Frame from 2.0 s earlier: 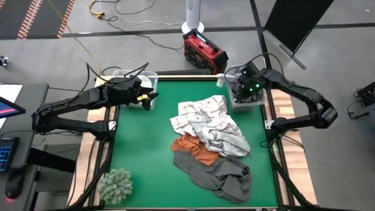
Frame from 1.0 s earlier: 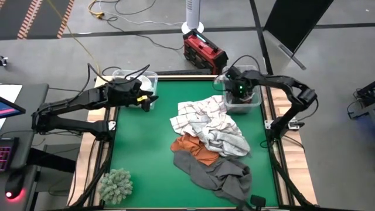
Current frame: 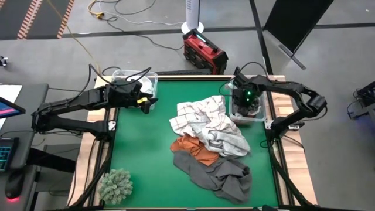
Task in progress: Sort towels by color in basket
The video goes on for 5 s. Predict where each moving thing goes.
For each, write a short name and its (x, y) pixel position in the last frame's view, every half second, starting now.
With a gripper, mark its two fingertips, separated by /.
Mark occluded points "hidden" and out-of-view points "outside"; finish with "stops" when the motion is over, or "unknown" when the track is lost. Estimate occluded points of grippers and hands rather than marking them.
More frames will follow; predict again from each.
robot's right gripper: (244, 108)/(245, 107) (246, 104)/(249, 98) (241, 90)/(244, 82) (229, 83)/(231, 76) (231, 77)/(231, 77) (253, 94)/(253, 94) (245, 108)/(245, 108) (245, 103)/(246, 102) (247, 101)/(252, 94) (223, 101)/(226, 92) (210, 117)/(211, 109)

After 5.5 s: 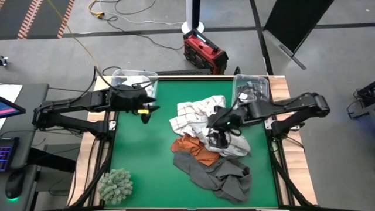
dark gray towel: (217, 176) (217, 176) (217, 176) (217, 176) (215, 166) (225, 124) (246, 85) (251, 89) (263, 90) (265, 88) (277, 77)
robot's left gripper: (157, 101)/(160, 107) (160, 110)/(161, 115) (164, 97)/(165, 101) (164, 107)/(164, 112) (162, 113)/(163, 118) (162, 96)/(164, 99) (159, 90)/(162, 92) (155, 83)/(158, 88) (141, 75)/(146, 80) (137, 71)/(142, 77) (137, 72)/(142, 77)
robot's right gripper: (207, 136)/(207, 128) (224, 154)/(224, 146) (236, 184)/(232, 175) (226, 175)/(224, 169) (222, 162)/(222, 161) (236, 106)/(237, 105) (265, 72)/(266, 71) (270, 75)/(270, 75) (282, 75)/(282, 74) (284, 72)/(284, 72) (302, 61)/(302, 61)

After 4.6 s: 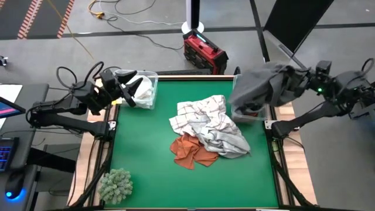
dark gray towel: (265, 87) (276, 81) (267, 97) (255, 98) (250, 98) (252, 99) (251, 99) (249, 100) (251, 97) (248, 100) (251, 98)
robot's right gripper: (286, 69)/(286, 69) (304, 62)/(304, 62) (286, 77)/(286, 76) (267, 79)/(268, 79) (249, 81)/(249, 80) (259, 83)/(259, 83) (244, 94)/(244, 94) (238, 107)/(238, 106) (241, 96)/(241, 96) (239, 97)/(240, 96) (245, 98)/(246, 97)

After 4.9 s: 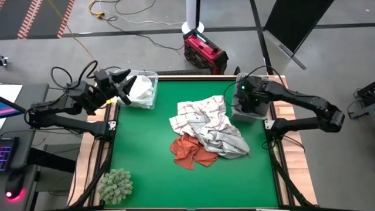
robot's right gripper: (247, 95)/(247, 94) (243, 101)/(243, 100) (243, 104)/(245, 102) (245, 93)/(251, 86) (234, 96)/(239, 88) (240, 94)/(243, 90) (259, 94)/(259, 94) (251, 101)/(251, 101) (246, 103)/(247, 102) (250, 100)/(254, 94) (258, 106)/(262, 97)

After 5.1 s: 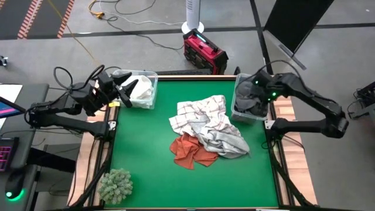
robot's left gripper: (132, 73)/(138, 79) (132, 73)/(138, 79) (131, 73)/(136, 79) (131, 73)/(136, 79) (132, 74)/(137, 80) (132, 74)/(137, 80) (139, 81)/(142, 86) (169, 130)/(172, 137) (176, 148)/(180, 154) (166, 135)/(170, 141) (157, 123)/(161, 130)
robot's right gripper: (257, 107)/(260, 99) (248, 110)/(250, 105) (249, 103)/(251, 100) (255, 103)/(258, 99) (258, 108)/(262, 103) (243, 125)/(243, 118) (229, 147)/(227, 139) (231, 150)/(232, 144) (214, 158)/(215, 151) (192, 153)/(194, 144) (178, 148)/(179, 138)

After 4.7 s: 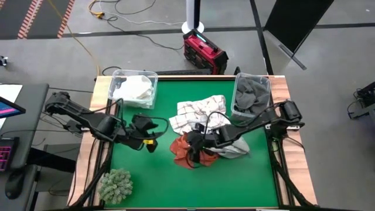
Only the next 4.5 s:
orange towel: (193, 151) (193, 151) (200, 152) (220, 126) (240, 101) (256, 83) (256, 91) (252, 96) (243, 99) (248, 85)
robot's left gripper: (159, 126)/(163, 132) (156, 123)/(160, 130) (153, 118)/(157, 124) (154, 111)/(158, 116) stops
robot's right gripper: (184, 150)/(187, 140) (182, 154)/(182, 145) (192, 148)/(192, 147) (210, 107)/(211, 107) (267, 67)/(267, 67) (271, 66)/(271, 66) (275, 76)/(276, 75) (273, 91)/(274, 91) (242, 99)/(242, 99) (254, 72)/(255, 72)

